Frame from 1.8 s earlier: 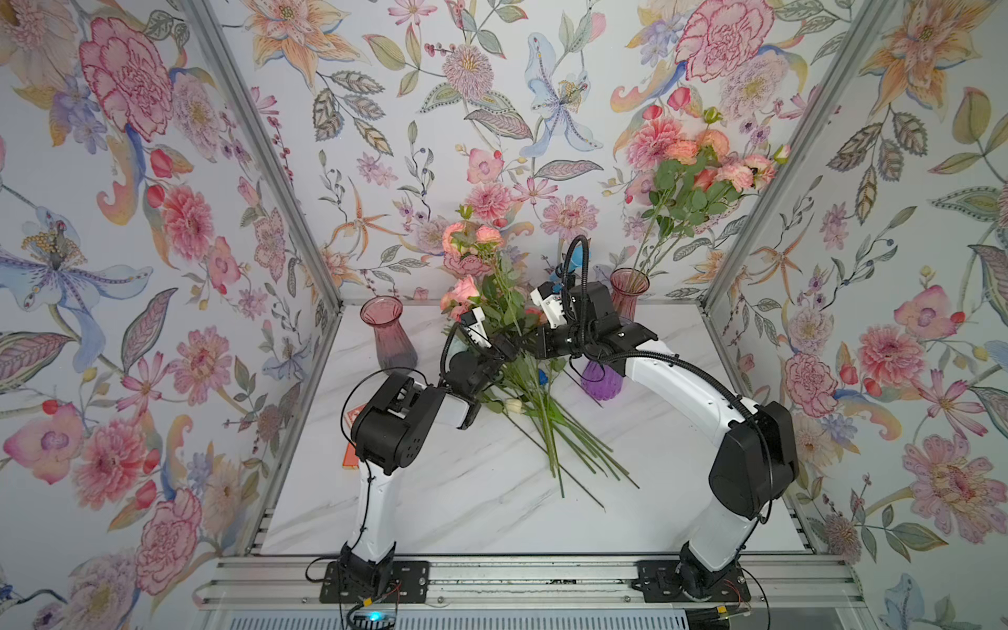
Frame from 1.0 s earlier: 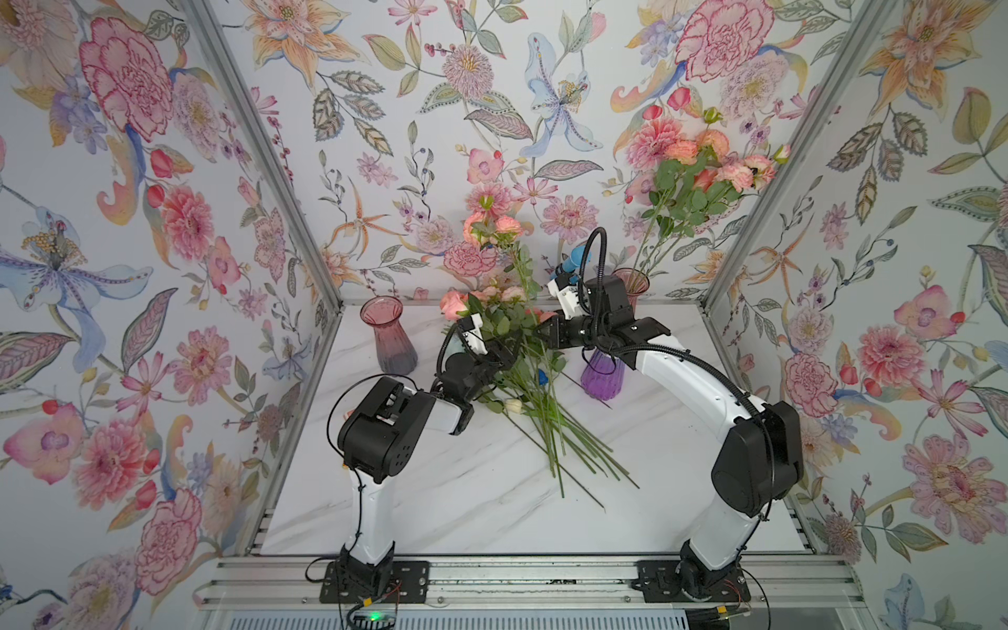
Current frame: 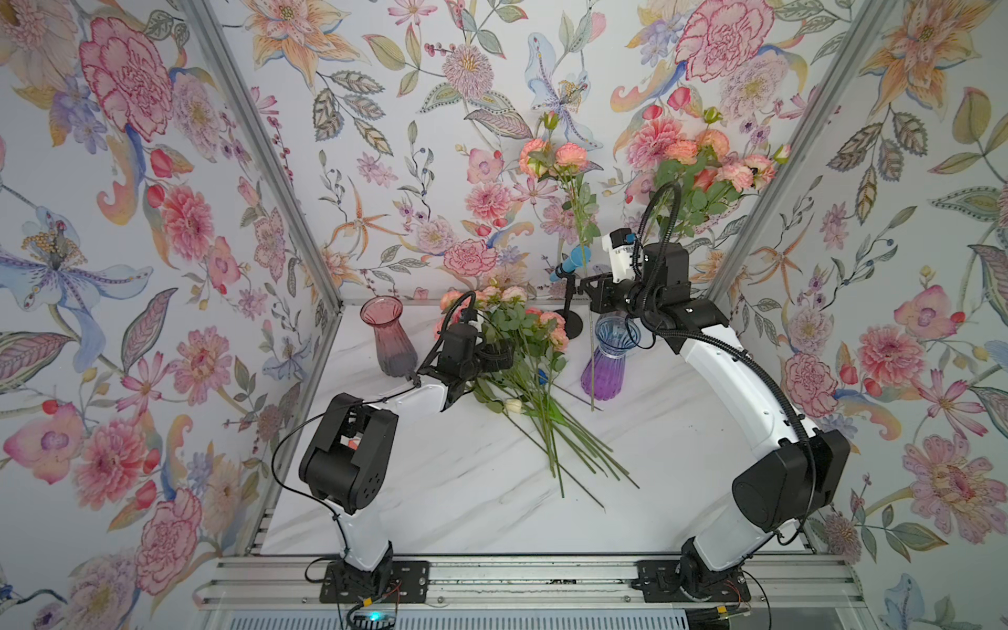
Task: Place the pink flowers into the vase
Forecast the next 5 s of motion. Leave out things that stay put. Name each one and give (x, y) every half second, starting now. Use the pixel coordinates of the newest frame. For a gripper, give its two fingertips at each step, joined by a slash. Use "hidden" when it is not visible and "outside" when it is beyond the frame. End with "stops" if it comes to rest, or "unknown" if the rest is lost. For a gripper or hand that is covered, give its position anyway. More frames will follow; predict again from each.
coral pink multi-bloom flower stem: (569, 205) (622, 142) (740, 87) (758, 89) (688, 129) (659, 165) (656, 181) stops
robot's left gripper: (482, 349)/(514, 345) (468, 337)/(503, 337) (483, 298)/(522, 314) (499, 315)/(534, 340) (500, 315)/(535, 341) (502, 316)/(537, 343) (502, 317)/(537, 344) (500, 317)/(535, 344) (495, 319)/(531, 344) (473, 317)/(513, 330) (481, 351)/(513, 345)
robot's right gripper: (580, 283)/(582, 283) (614, 250)/(615, 250) (674, 195)/(675, 196) (692, 175)/(694, 175) (658, 213)/(659, 213) (635, 249)/(637, 249) (633, 250)/(639, 250) (616, 247)/(652, 247) (585, 250)/(630, 242) (545, 285)/(585, 266) (541, 326)/(578, 306)

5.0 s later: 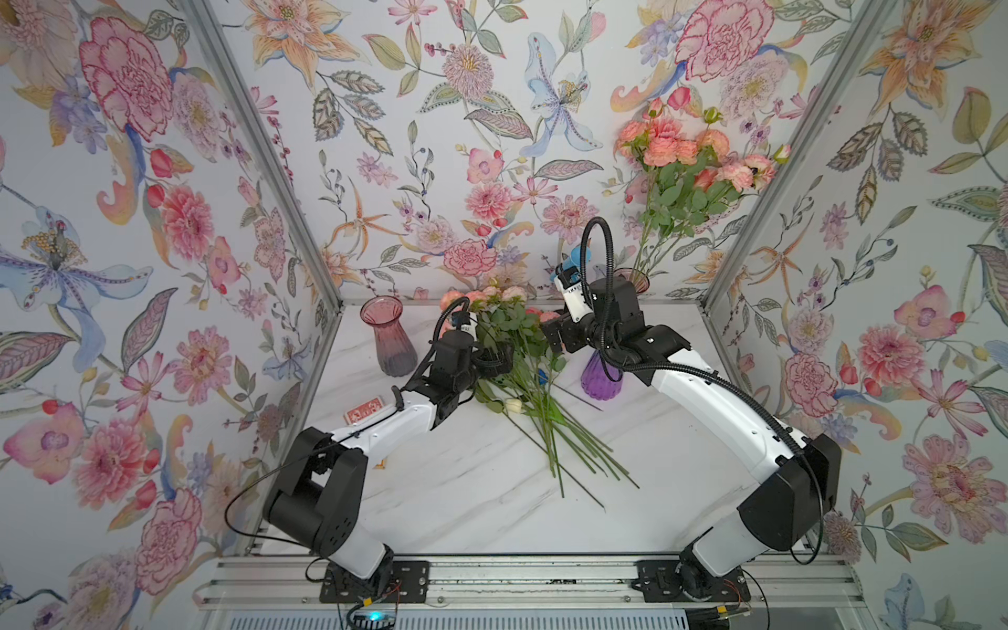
single pink rose: (487, 346) (487, 346) (487, 346) (487, 346) (487, 346) (489, 340) (492, 321) (493, 288) (492, 291) (490, 302) (486, 301)
robot's left gripper: (481, 351)/(513, 345) (504, 369)/(524, 352) (512, 360)/(529, 342) (514, 353)/(529, 336) (509, 353)/(520, 340) (512, 349)/(515, 346) (512, 341)/(513, 340) (519, 306)/(519, 306) (511, 294)/(512, 294) (514, 330)/(514, 330) (516, 325)/(516, 326)
robot's right gripper: (541, 326)/(578, 306) (557, 332)/(597, 311) (557, 334)/(596, 314) (560, 337)/(599, 317) (571, 329)/(612, 312) (574, 326)/(615, 311) (576, 325)/(618, 311) (572, 325)/(613, 307) (561, 322)/(599, 301) (535, 350)/(559, 328) (518, 358)/(536, 340)

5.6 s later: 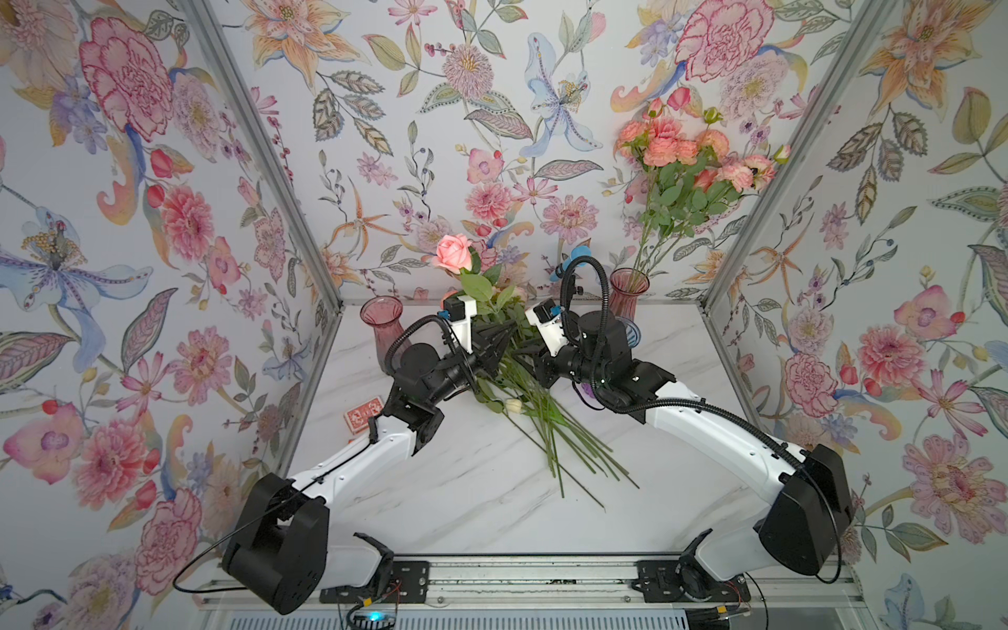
single pink rose: (480, 295) (517, 265) (589, 196) (619, 192) (632, 208) (627, 240) (606, 262) (583, 271) (578, 276) stops
robot's left gripper: (516, 325)/(517, 325) (510, 321)/(524, 329) (501, 318)/(529, 333) (501, 318)/(529, 333) (504, 323)/(533, 340) (507, 327)/(537, 346) (509, 328)/(539, 348) (510, 330)/(541, 350) (523, 344)/(552, 363) (556, 361)/(583, 379) (562, 355)/(588, 373)
robot's right gripper: (511, 354)/(520, 346) (518, 345)/(519, 344) (581, 282)/(582, 282) (635, 236)/(637, 236) (618, 287)/(619, 287) (619, 305)/(620, 305) (615, 316)/(625, 314) (616, 310)/(658, 306) (682, 335)/(713, 356) (638, 359)/(661, 381) (619, 360)/(642, 381)

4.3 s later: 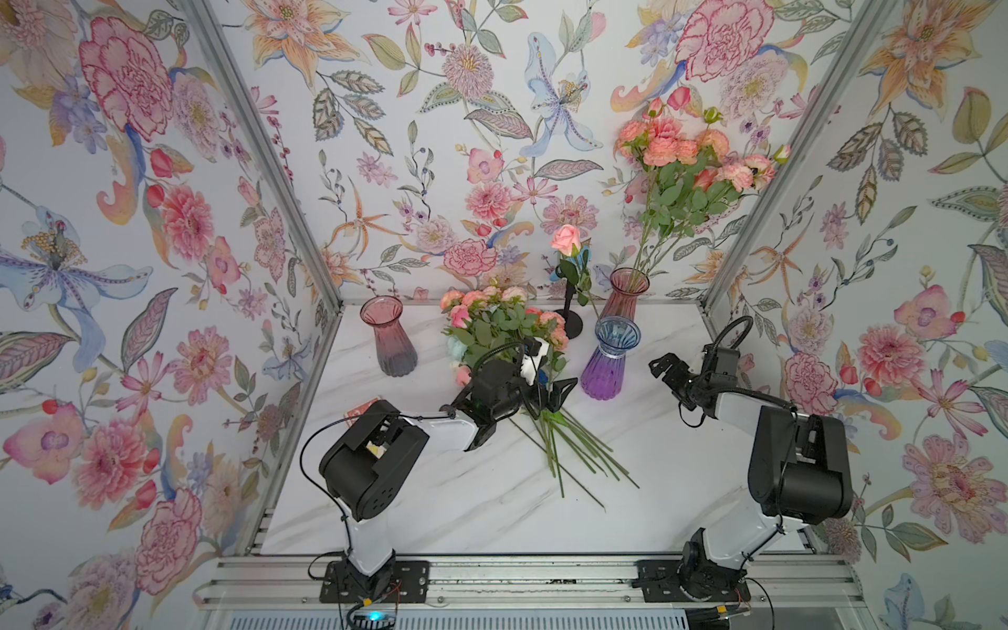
pale pink two-bloom flower stem: (515, 331) (515, 331) (515, 331) (515, 331) (515, 331) (515, 331) (515, 331) (515, 331) (520, 329) (511, 312) (503, 296)
robot's left gripper: (548, 360)/(575, 379) (562, 353)/(589, 371) (562, 355)/(588, 372) (545, 361)/(572, 377) (520, 351)/(551, 358) (519, 367)/(547, 361) (517, 360)/(541, 351) (527, 354)/(542, 348) (534, 351)/(536, 350) (533, 350)/(534, 350) (525, 329)/(525, 328)
robot's right gripper: (651, 364)/(674, 387) (626, 360)/(648, 382) (614, 359)/(637, 379) (609, 359)/(633, 379) (623, 340)/(655, 355) (616, 347)/(656, 350) (606, 347)/(646, 347) (598, 344)/(639, 340) (597, 343)/(638, 339) (591, 347)/(632, 342) (579, 354)/(619, 345)

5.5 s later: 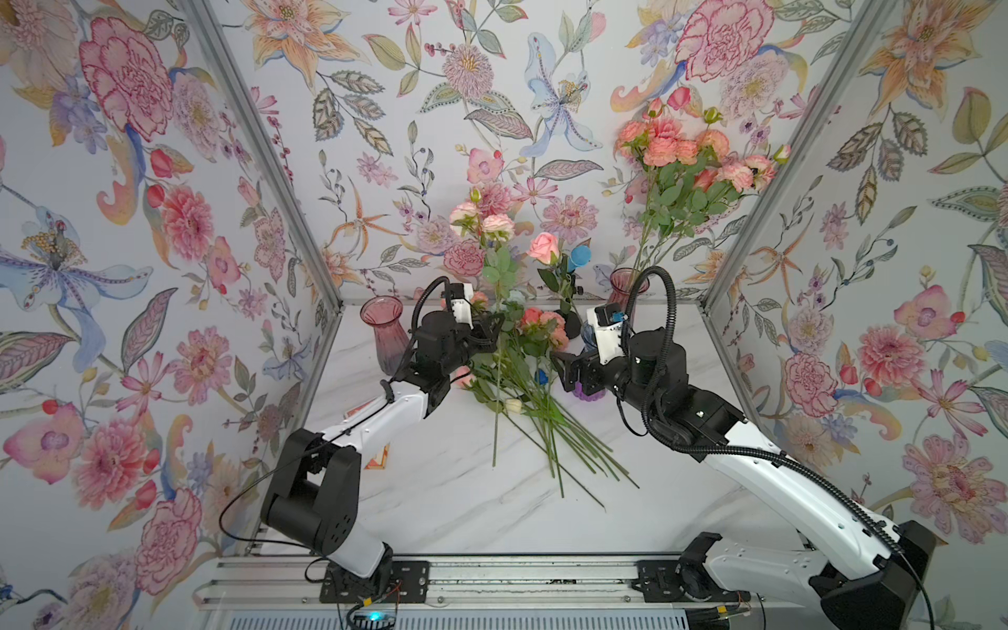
pale pink two-bloom flower stem: (495, 279) (494, 283) (518, 287) (520, 285) (520, 286) (515, 287) (542, 264) (610, 212) (705, 151) (716, 134) (681, 171)
robot's left gripper: (504, 317)/(504, 316) (498, 333)/(499, 333) (522, 345)/(522, 345) (524, 346)/(524, 347) (528, 348)/(528, 349) (524, 346)/(534, 352) (520, 344)/(541, 357) (516, 342)/(547, 362) stops
robot's right gripper: (552, 354)/(591, 338) (536, 343)/(575, 327) (512, 336)/(544, 323) (509, 330)/(532, 320) (513, 329)/(524, 324) (516, 327)/(518, 326) (528, 314)/(530, 313) (597, 280)/(601, 278) (682, 221)/(686, 220) (674, 210)/(677, 210) (627, 278)/(630, 278)

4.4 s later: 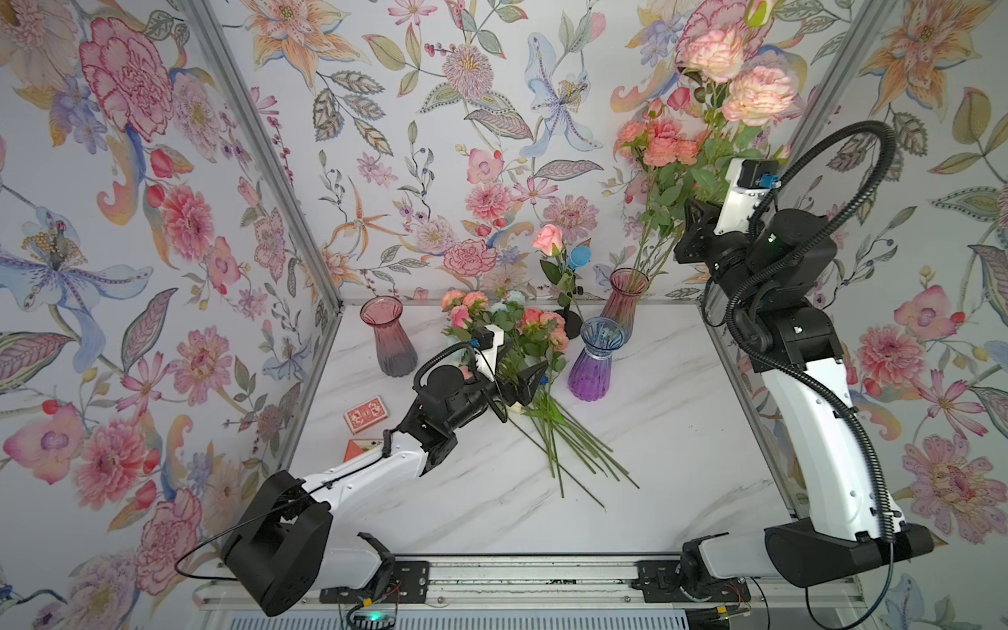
pale pink two-bloom flower stem: (723, 126) (688, 164) (654, 201) (628, 222) (633, 216) stops
robot's left gripper: (516, 344)/(547, 364) (516, 345)/(547, 365) (517, 345)/(548, 366) (518, 345)/(549, 367) (516, 345)/(548, 366) (516, 345)/(548, 366) (516, 345)/(548, 365) (514, 348)/(547, 366) (536, 364)/(566, 369) (527, 376)/(549, 373) (533, 373)/(550, 370)
robot's right gripper: (686, 201)/(690, 200) (634, 267)/(637, 267) (611, 280)/(613, 279) (608, 274)/(613, 274) (602, 289)/(611, 288) (605, 285)/(620, 285) (601, 289)/(627, 289) (605, 294)/(644, 294) (612, 328)/(652, 325) (581, 362)/(617, 344) (580, 365)/(617, 347)

